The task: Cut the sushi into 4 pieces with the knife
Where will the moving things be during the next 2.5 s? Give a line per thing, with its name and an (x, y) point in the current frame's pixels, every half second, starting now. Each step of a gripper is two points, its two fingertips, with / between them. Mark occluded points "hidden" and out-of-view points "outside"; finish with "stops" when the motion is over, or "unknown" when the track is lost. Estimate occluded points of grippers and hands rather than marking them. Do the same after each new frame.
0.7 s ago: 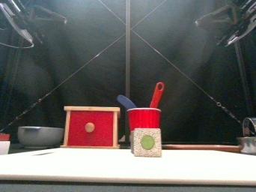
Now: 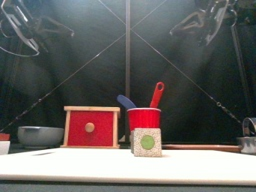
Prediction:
left gripper: (73, 35)/(48, 52) (74, 37)/(48, 53) (74, 38)/(48, 54) (73, 40)/(47, 56) (72, 43)/(46, 58) (72, 43)/(46, 59)
right gripper: (171, 34)/(199, 46) (157, 54)/(172, 53) (153, 72)/(161, 67) (153, 86)/(158, 83) (150, 96)/(157, 93) (152, 98)/(158, 99)

